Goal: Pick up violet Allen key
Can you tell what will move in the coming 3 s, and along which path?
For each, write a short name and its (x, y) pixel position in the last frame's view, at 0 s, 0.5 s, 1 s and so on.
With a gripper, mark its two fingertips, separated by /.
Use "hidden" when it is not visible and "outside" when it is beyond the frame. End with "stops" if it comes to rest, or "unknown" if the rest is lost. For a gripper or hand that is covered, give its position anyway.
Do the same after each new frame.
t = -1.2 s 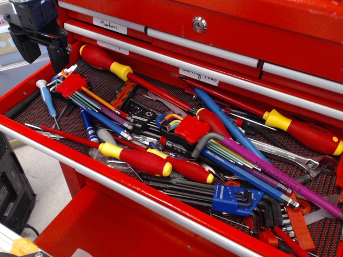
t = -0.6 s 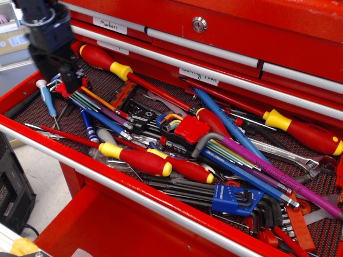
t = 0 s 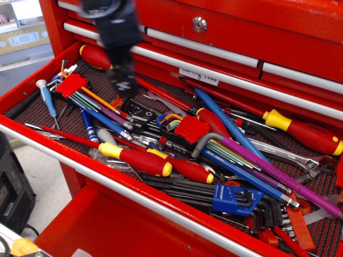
violet Allen key: (270, 171) (270, 171) (270, 171) (270, 171) (270, 171) (268, 160) (249, 123)
black robot gripper: (127, 98)/(117, 86) (182, 104)/(187, 92) (212, 130)/(218, 117) (223, 146)/(230, 131) (222, 154)/(228, 139) (220, 143)/(224, 133) (213, 103)/(213, 96)

